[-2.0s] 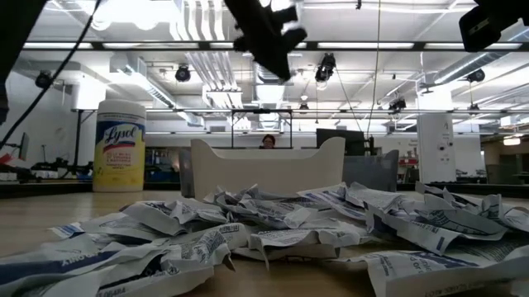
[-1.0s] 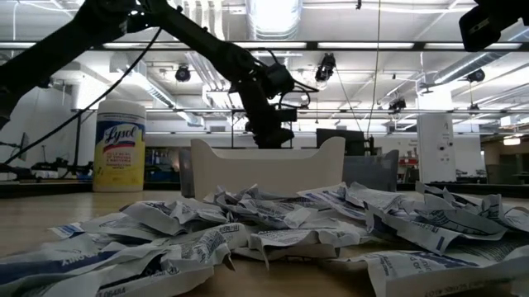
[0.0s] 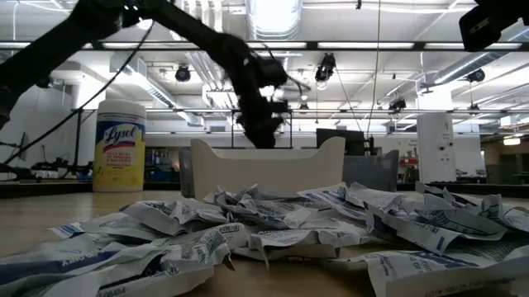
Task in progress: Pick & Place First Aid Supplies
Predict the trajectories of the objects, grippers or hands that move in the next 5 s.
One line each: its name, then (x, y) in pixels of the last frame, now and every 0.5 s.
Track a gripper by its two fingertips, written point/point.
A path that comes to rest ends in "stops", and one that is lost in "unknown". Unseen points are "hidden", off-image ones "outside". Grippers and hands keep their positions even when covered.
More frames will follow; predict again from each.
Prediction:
robot's left gripper: (263, 147)/(268, 149) (232, 71)/(241, 66) (196, 54)/(210, 41) (156, 92)/(181, 69) (167, 131)/(190, 110) (187, 140)/(212, 126) (179, 167)/(202, 166) (163, 188)/(186, 190) (182, 191)/(206, 190) (178, 194)/(202, 194) (167, 198)/(192, 197)

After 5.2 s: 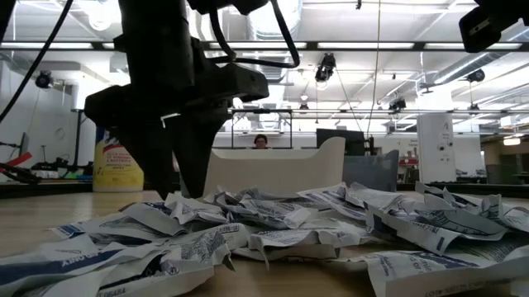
small white first aid packet: (188, 204) (188, 204) (188, 204) (188, 204) (187, 204) (180, 209) (177, 210) (186, 201) (217, 127) (235, 93) (239, 96)
robot's left gripper: (171, 197)/(197, 196) (182, 194)/(206, 188) (152, 190)/(175, 189) (177, 182)/(200, 182) (158, 197)/(181, 199) (158, 211)/(181, 212) (164, 211)/(170, 211) (183, 198)/(183, 198) (211, 137)/(211, 137) (245, 59)/(245, 59) (235, 100)/(235, 100)

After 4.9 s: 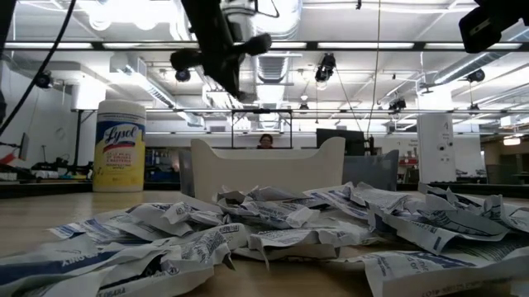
robot's left gripper: (237, 94)/(237, 94) (226, 135)/(226, 135) (223, 160)/(223, 160) (221, 159)/(225, 160) (231, 117)/(245, 108) (198, 72)/(217, 50) (134, 98)/(163, 75) (123, 148)/(163, 125) (132, 154)/(173, 129) (124, 187)/(164, 166) (142, 186)/(181, 166)
robot's right gripper: outside outside/(468, 0) stops

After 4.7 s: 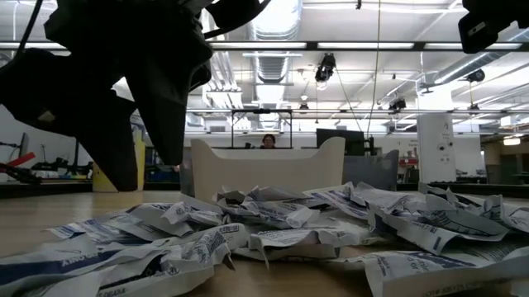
small white first aid packet: (191, 214) (191, 214) (191, 214) (191, 214) (194, 216) (207, 217) (212, 210) (228, 211) (231, 215) stops
robot's left gripper: (133, 185)/(172, 165) (147, 186)/(184, 166) (154, 184)/(193, 162) (149, 196)/(187, 176) (145, 203)/(177, 186) (146, 241)/(174, 229) (178, 223)/(179, 223) (198, 200)/(198, 200) (202, 183)/(202, 183) (243, 162)/(243, 162) (222, 178)/(250, 159)

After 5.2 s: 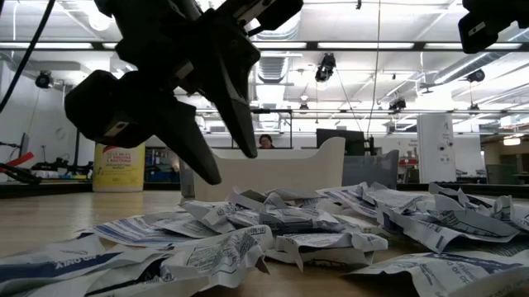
small white first aid packet: (231, 216) (231, 216) (231, 216) (233, 217) (235, 220) (243, 219) (251, 172) (253, 90) (257, 66) hidden hidden
robot's left gripper: (220, 177)/(251, 157) (222, 199)/(257, 178) (210, 206)/(243, 188) (222, 198)/(256, 178) (215, 222)/(245, 206) (232, 224)/(235, 223) (241, 180)/(241, 180) (260, 55)/(260, 55) (249, 97)/(249, 97) (231, 155)/(231, 155) (230, 169)/(230, 169)

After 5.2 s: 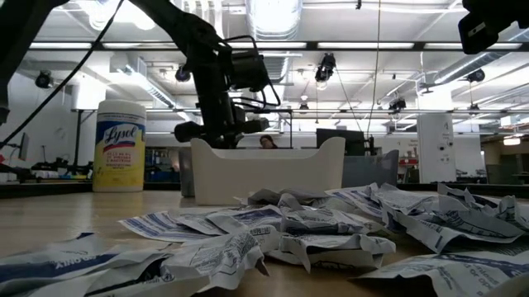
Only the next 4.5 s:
white packet with blue stripe: (64, 262) (64, 262) (64, 262) (64, 262) (64, 262) (64, 262) (64, 262) (64, 262) (44, 260) (47, 220)
robot's left gripper: (229, 170)/(230, 170) (231, 149)/(242, 146) (230, 62)/(243, 45) (141, 50)/(167, 23) (131, 159)/(149, 126) (113, 174)/(119, 140) (90, 237)/(100, 217) (69, 260)/(78, 247) (80, 260)/(83, 257) (102, 240)/(102, 240)

